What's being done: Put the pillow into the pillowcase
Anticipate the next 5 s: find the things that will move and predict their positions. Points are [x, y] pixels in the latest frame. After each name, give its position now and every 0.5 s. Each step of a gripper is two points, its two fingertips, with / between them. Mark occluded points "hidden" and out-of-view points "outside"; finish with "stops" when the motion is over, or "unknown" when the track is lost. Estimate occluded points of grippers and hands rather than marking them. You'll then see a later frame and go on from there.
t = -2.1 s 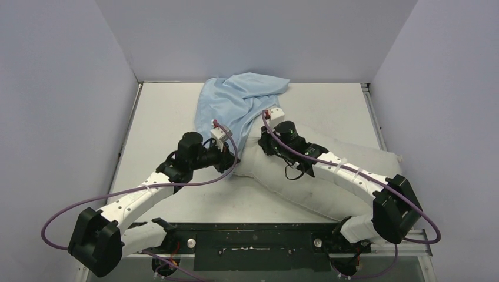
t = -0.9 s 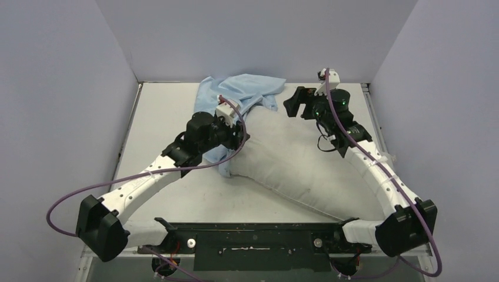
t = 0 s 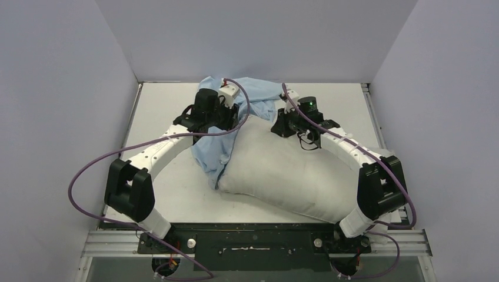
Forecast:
white pillow: [302, 170] [302, 170] [302, 170] [301, 173] [302, 172] [310, 171] [318, 171] stops
robot's left gripper: [229, 118]/[238, 122] [232, 133]/[240, 139] [241, 132]/[242, 133] [247, 112]/[248, 112] [251, 119]/[252, 120] [249, 132]/[250, 133] [248, 134]/[252, 138] [232, 153]/[240, 158] [247, 168]/[248, 169] [255, 175]/[258, 177] [245, 126]/[259, 132]
robot's right gripper: [273, 130]/[274, 129] [277, 131]/[279, 130] [276, 132]/[277, 131] [269, 139]/[271, 138] [268, 136]/[270, 136] [287, 124]/[289, 124] [299, 119]/[301, 120] [299, 118]/[301, 119] [300, 118]/[301, 119] [300, 119]/[301, 120] [294, 119]/[296, 120]

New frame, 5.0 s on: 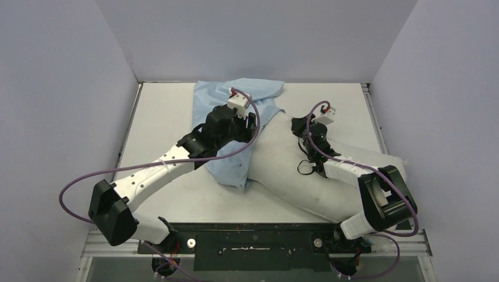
light blue pillowcase: [233, 126] [233, 126] [233, 127] [233, 127] [234, 127] [235, 127] [234, 125] [232, 121] [230, 118] [225, 116] [221, 120]
robot's left gripper: [245, 124]/[258, 129] [262, 119]/[269, 122] [290, 123]/[292, 124] [281, 127]/[288, 131] [242, 121]/[252, 125] [225, 150]/[235, 154] [226, 159]/[236, 163] [227, 161]/[240, 165] [238, 157]/[239, 158] [247, 154]/[249, 155] [230, 147]/[243, 151]
robot's right gripper: [294, 119]/[295, 120] [292, 119]/[294, 120] [293, 118]/[295, 120] [298, 112]/[310, 120] [277, 128]/[296, 122] [260, 172]/[273, 150] [263, 161]/[265, 158] [260, 148]/[261, 147] [256, 143]/[258, 142] [249, 141]/[251, 140] [268, 118]/[286, 113]

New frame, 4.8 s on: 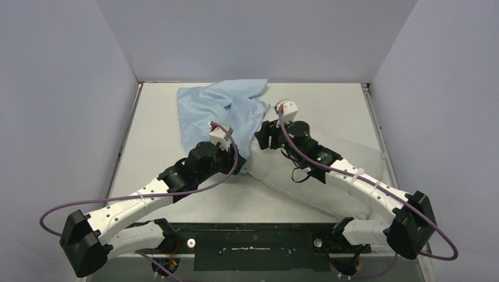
white pillow: [313, 166] [313, 166] [312, 165] [312, 165] [313, 166] [313, 167] [313, 167] [310, 166] [302, 163] [293, 160] [285, 158]
light blue pillowcase: [221, 118] [221, 125] [219, 129] [219, 130] [220, 130] [222, 129] [223, 129] [221, 127] [215, 122] [210, 117] [206, 112]
robot's left gripper: [235, 156]/[245, 159] [228, 126]/[242, 129] [244, 114]/[258, 119] [261, 115]/[262, 116] [275, 116]/[276, 116] [244, 116]/[253, 119] [214, 141]/[223, 141] [212, 143]/[221, 142] [205, 134]/[215, 136] [216, 145]/[227, 153] [213, 143]/[226, 150]
robot's right gripper: [256, 133]/[271, 128] [274, 110]/[292, 105] [273, 122]/[274, 121] [269, 123]/[271, 122] [271, 118]/[273, 119] [273, 120]/[290, 118] [254, 161]/[270, 144] [255, 182]/[265, 162] [256, 153]/[257, 151] [250, 122]/[252, 121] [249, 110]/[251, 109]

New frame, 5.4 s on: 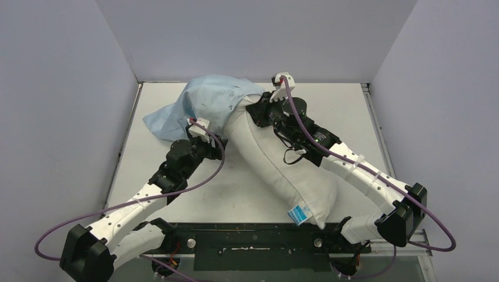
white pillow: [277, 156] [275, 154] [284, 148] [285, 166] [290, 154] [295, 141] [297, 136] [297, 136] [295, 136] [294, 136] [291, 137]
light blue pillowcase: [203, 108] [203, 105] [193, 120] [186, 145] [193, 136] [202, 125] [204, 119] [203, 118] [206, 118] [203, 118] [198, 125]
robot's left gripper: [211, 133]/[227, 139] [229, 129]/[231, 130] [240, 137]/[242, 138] [242, 135]/[243, 137] [247, 115]/[248, 116] [238, 93]/[248, 100] [231, 123]/[243, 129] [241, 121]/[243, 122] [267, 133]/[268, 134] [259, 134]/[260, 135] [252, 141]/[259, 145]
robot's right gripper: [247, 106]/[249, 106] [249, 102]/[251, 102] [251, 101]/[253, 101] [245, 122]/[247, 122] [255, 108]/[271, 107] [278, 113]/[300, 109] [293, 126]/[318, 127] [318, 136]/[337, 146] [300, 137]/[313, 145] [304, 139]/[314, 145] [301, 141]/[314, 147]

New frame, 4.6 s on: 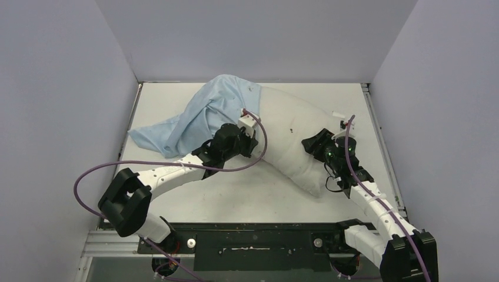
light blue pillowcase: [202, 118] [197, 127] [196, 129] [197, 127] [202, 121] [203, 121] [204, 117] [205, 116] stops
robot's left gripper: [257, 142]/[259, 142] [249, 124]/[259, 129] [240, 102]/[253, 106] [259, 100]/[260, 101] [276, 105]/[278, 106] [278, 110]/[285, 114] [246, 126]/[257, 134] [222, 149]/[235, 156] [228, 150]/[230, 151] [253, 142]/[254, 143] [248, 143]/[250, 143]
robot's right gripper: [303, 141]/[312, 146] [302, 138]/[318, 145] [310, 132]/[329, 140] [303, 140]/[316, 144] [299, 142]/[310, 144] [301, 141]/[314, 146] [304, 147]/[321, 154] [303, 160]/[320, 167] [299, 161]/[315, 167] [293, 159]/[302, 165] [291, 160]/[304, 166]

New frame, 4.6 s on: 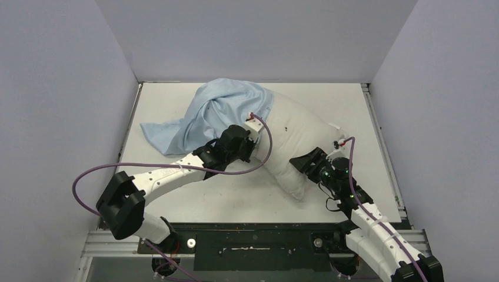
white pillow: [292, 141] [291, 140] [290, 138] [289, 137] [294, 135] [294, 135] [287, 140] [261, 167] [260, 162] stops
light blue pillowcase: [209, 118] [206, 119] [204, 120] [203, 119] [206, 124] [205, 123] [206, 114] [225, 83] [237, 86] stops
robot's left gripper: [254, 147]/[255, 148] [247, 140]/[249, 141] [245, 135]/[247, 135] [242, 130]/[244, 131] [246, 129]/[247, 130] [246, 130]/[248, 130] [246, 120]/[247, 121] [259, 105]/[260, 105] [243, 105]/[253, 113] [216, 98]/[228, 108] [224, 98]/[227, 100]
robot's right gripper: [290, 160]/[300, 167] [293, 155]/[310, 161] [286, 161]/[310, 155] [278, 159]/[303, 146] [280, 155]/[305, 141] [277, 161]/[291, 144] [269, 136]/[270, 134] [265, 131]/[267, 130] [279, 141]/[281, 140] stops

